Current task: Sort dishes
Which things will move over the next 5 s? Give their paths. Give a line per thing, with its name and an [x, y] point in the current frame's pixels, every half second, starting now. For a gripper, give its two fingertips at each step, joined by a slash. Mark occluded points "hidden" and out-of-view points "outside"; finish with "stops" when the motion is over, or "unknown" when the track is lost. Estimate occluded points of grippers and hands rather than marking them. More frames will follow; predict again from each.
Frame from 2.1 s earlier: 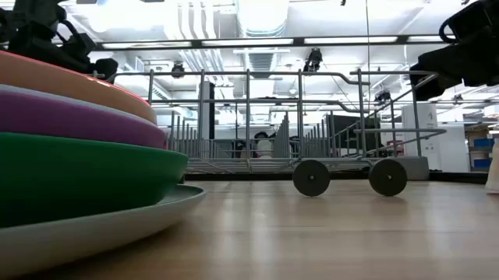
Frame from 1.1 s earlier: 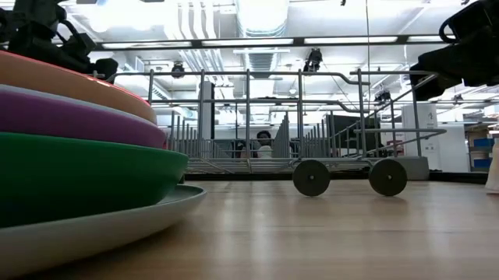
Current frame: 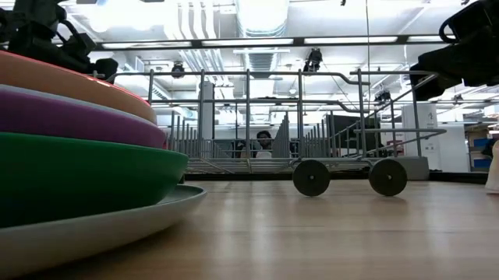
robot's left gripper: [114, 88]/[114, 88] [114, 88]/[114, 88] [114, 88]/[114, 88] [114, 88]/[114, 88] [114, 88]/[114, 88] [123, 37]/[123, 37] outside outside outside outside outside
robot's right gripper: [421, 62]/[420, 63] [421, 62]/[420, 62] [421, 62]/[420, 62] [421, 62]/[420, 62] [420, 60]/[420, 60] [419, 34]/[418, 35] [419, 22]/[419, 22] [419, 22]/[419, 22] [419, 18]/[419, 18] outside outside

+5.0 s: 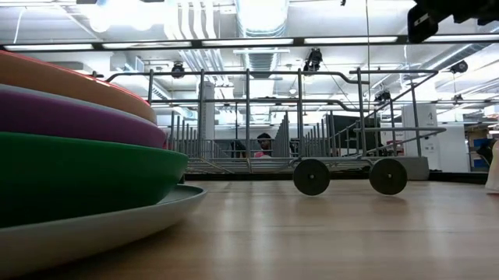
robot's right gripper: outside outside outside outside outside outside outside outside outside [400, 2]/[400, 3] [399, 3]/[399, 3]

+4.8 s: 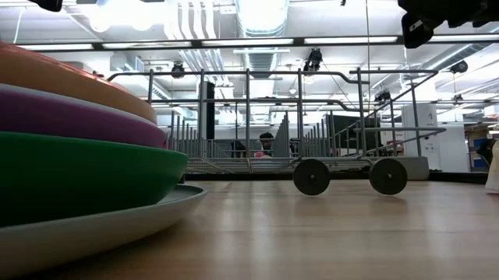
translucent orange plate: [39, 78] [43, 70] hidden [55, 50] [53, 61] [51, 74] [50, 82] stops
robot's left gripper: outside outside outside [39, 13]/[39, 13] outside outside outside [42, 5]/outside [46, 56]/[49, 53] [42, 79]/[46, 78] [43, 85]/[47, 84]

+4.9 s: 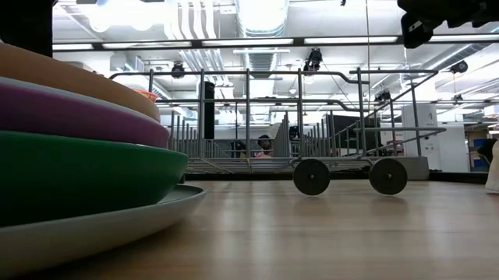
translucent orange plate: [50, 81] [50, 81] [50, 80] [51, 79] [51, 79] [59, 73] [62, 71] [61, 74] [60, 77] [57, 78] [54, 79]
robot's left gripper: [42, 85]/[47, 84] [46, 93]/[49, 92] [42, 109]/[45, 110] [43, 111]/[43, 111] [36, 112]/[36, 112] [50, 65]/[50, 65] [59, 44]/[59, 44] [60, 88]/[60, 88] [60, 89]/[62, 88] [66, 101]/[71, 101] [48, 120]/[51, 123]

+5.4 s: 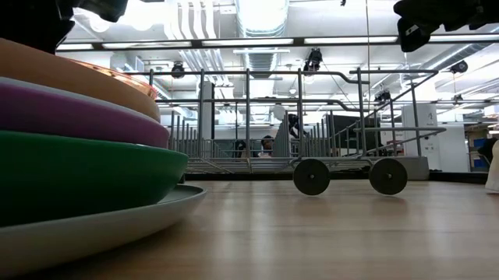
translucent orange plate: [51, 79] [45, 84] hidden [46, 88] [47, 94] hidden hidden hidden hidden hidden [53, 61]
translucent pink plate: hidden hidden hidden hidden [53, 96] hidden hidden hidden hidden hidden [57, 72]
opaque orange plate: [49, 83] [49, 88] [50, 89] [50, 90] [49, 97] stops
robot's left gripper: [50, 122]/[52, 124] [48, 134]/[50, 137] [48, 136]/[48, 137] [48, 109]/[48, 109] [38, 82]/[38, 82] [33, 97]/[34, 99] [48, 87]/[50, 86] [42, 97]/[47, 97] [27, 126]/[22, 133] [15, 118]/[14, 119] [64, 22]/[64, 22]

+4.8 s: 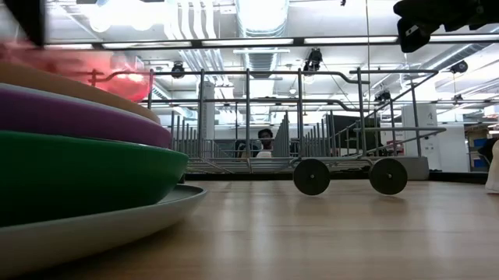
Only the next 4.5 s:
translucent orange plate: [53, 72] [52, 45] [51, 18] [51, 2] hidden hidden [39, 109] hidden hidden [39, 87]
translucent pink plate: [56, 76] [59, 65] [61, 55] [62, 48] hidden hidden [41, 111] hidden hidden [41, 90]
opaque orange plate: [49, 96] [50, 94] [50, 92] [51, 91] [51, 92] [49, 96] [42, 112] [47, 98] stops
purple plate: [54, 126] [54, 126] [55, 125] [55, 125] [55, 125] [53, 128] [45, 135] [50, 128] stops
robot's left gripper: [36, 62]/[36, 62] [76, 3]/[76, 3] outside [42, 3]/[41, 1] [54, 49]/[51, 46] [21, 121]/[18, 121] [34, 86]/[34, 87] [51, 76]/[52, 77] [36, 102]/[41, 106] [21, 120]/[23, 124]
robot's right gripper: [395, 10]/[395, 10] [395, 10]/[395, 11] [395, 10]/[395, 11] [395, 10]/[395, 11] [395, 10]/[395, 11] [395, 10]/[395, 11] [391, 20]/[390, 20] stops

